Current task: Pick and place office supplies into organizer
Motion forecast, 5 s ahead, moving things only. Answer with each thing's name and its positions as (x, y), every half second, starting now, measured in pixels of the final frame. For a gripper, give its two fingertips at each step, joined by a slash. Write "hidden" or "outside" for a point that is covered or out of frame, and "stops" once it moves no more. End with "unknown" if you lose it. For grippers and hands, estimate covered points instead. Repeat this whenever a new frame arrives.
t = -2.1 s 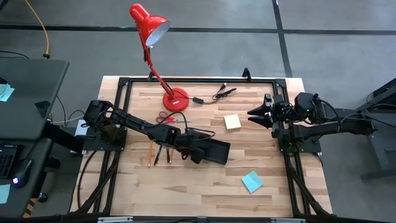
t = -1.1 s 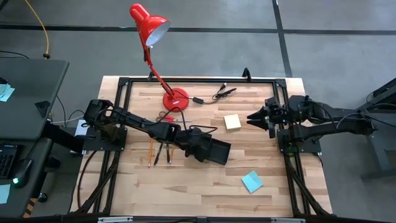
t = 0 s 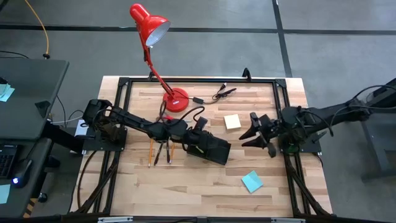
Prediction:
robot's left gripper: (227, 142)/(228, 144) (228, 141)/(227, 142) (228, 142)/(228, 142) (228, 141)/(228, 141) (228, 140)/(228, 140) (228, 138)/(228, 138) (225, 138)/(228, 140) (199, 145)/(202, 151) (179, 146)/(183, 153) (177, 147)/(181, 154) (177, 148)/(181, 155)
robot's right gripper: (241, 145)/(239, 140) (232, 148)/(230, 142) (231, 148)/(228, 142) (227, 144)/(225, 138) (224, 145)/(223, 140) (223, 141)/(223, 141) (225, 140)/(225, 140) (229, 146)/(229, 146) (208, 154)/(208, 154) (192, 157)/(192, 157) (194, 149)/(194, 149)

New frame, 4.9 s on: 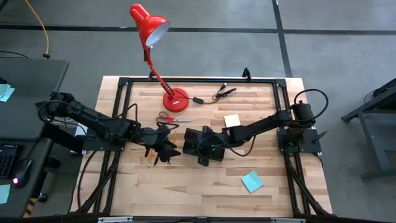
robot's left gripper: (177, 148)/(181, 155) (178, 148)/(181, 155) (178, 148)/(181, 156) (179, 147)/(179, 158) (175, 152)/(174, 164) (169, 154)/(168, 166) (155, 160)/(153, 173) (152, 168)/(147, 181) (160, 176)/(154, 189) (158, 175)/(154, 187) (133, 186)/(132, 189)
robot's right gripper: (193, 149)/(193, 149) (195, 151)/(196, 150) (193, 152)/(194, 148) (190, 148)/(191, 144) (194, 146)/(194, 143) (201, 151)/(201, 148) (199, 150)/(200, 147) (192, 149)/(192, 145) stops

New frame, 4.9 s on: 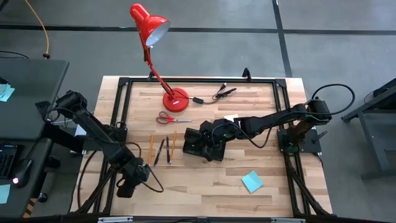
robot's left gripper: (134, 186)/(133, 189) (131, 187)/(131, 190) (136, 183)/(136, 188) (135, 181)/(135, 190) (137, 182)/(137, 191) (136, 182)/(136, 191) (136, 181)/(136, 187) (137, 182)/(137, 184) (141, 184)/(141, 186) (169, 169)/(169, 172) (188, 146)/(189, 147)
robot's right gripper: (192, 149)/(192, 145) (193, 151)/(194, 146) (195, 155)/(195, 150) (195, 154)/(195, 149) (195, 152)/(195, 148) (195, 152)/(195, 148) (195, 152)/(195, 147) (195, 151)/(195, 146) (195, 149)/(196, 145) (203, 143)/(203, 138) (230, 123)/(230, 118)

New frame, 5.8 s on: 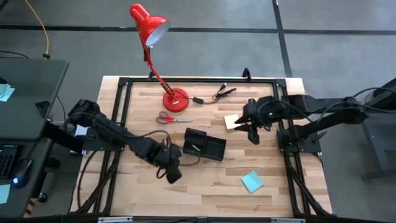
robot's left gripper: (175, 165)/(177, 170) (178, 165)/(183, 171) (184, 158)/(191, 164) (187, 149)/(193, 154) (188, 156)/(192, 160) (185, 161)/(186, 164) (188, 164)/(188, 164) (191, 162)/(191, 162) (196, 147)/(196, 147) (195, 140)/(195, 140) (193, 141)/(193, 141)
robot's right gripper: (235, 129)/(235, 124) (228, 135)/(228, 130) (230, 136)/(230, 131) stops

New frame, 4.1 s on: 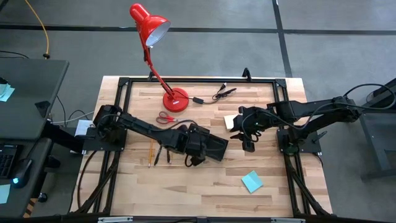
robot's left gripper: (196, 143)/(196, 143) (195, 141)/(195, 141) (193, 141)/(193, 141) (192, 138)/(195, 143) (201, 155)/(203, 161) (207, 180)/(208, 184) (184, 164)/(184, 164) (153, 149)/(155, 150) (138, 148)/(142, 150) (148, 148)/(151, 151) (152, 155)/(155, 157)
robot's right gripper: (231, 138)/(231, 132) (231, 138)/(231, 133) (231, 137)/(231, 132) (230, 137)/(230, 132) (230, 142)/(229, 137) (228, 151)/(225, 147) (229, 155)/(227, 152) (236, 153)/(233, 151) (234, 148)/(232, 146) (230, 140)/(228, 137) (234, 146)/(232, 144)

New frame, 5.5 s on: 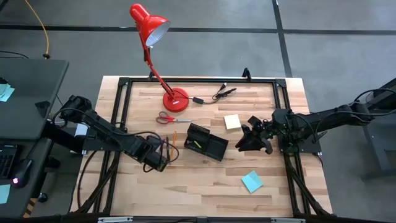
robot's left gripper: (152, 158)/(155, 160) (150, 160)/(154, 161) (160, 154)/(163, 156) (157, 163)/(159, 164) (162, 161)/(162, 162) (172, 158)/(172, 158) (176, 164)/(176, 164) (179, 164)/(180, 164) (177, 158)/(177, 159) (178, 154)/(178, 154) (173, 157)/(173, 157)
robot's right gripper: (238, 149)/(236, 147) (238, 148)/(235, 146) (239, 151)/(236, 148) (236, 147)/(234, 145) (232, 140)/(231, 138) (231, 142)/(231, 140) (237, 152)/(235, 149) (242, 162)/(239, 159) (243, 164)/(240, 160) (241, 162)/(238, 158) (240, 160)/(237, 157)

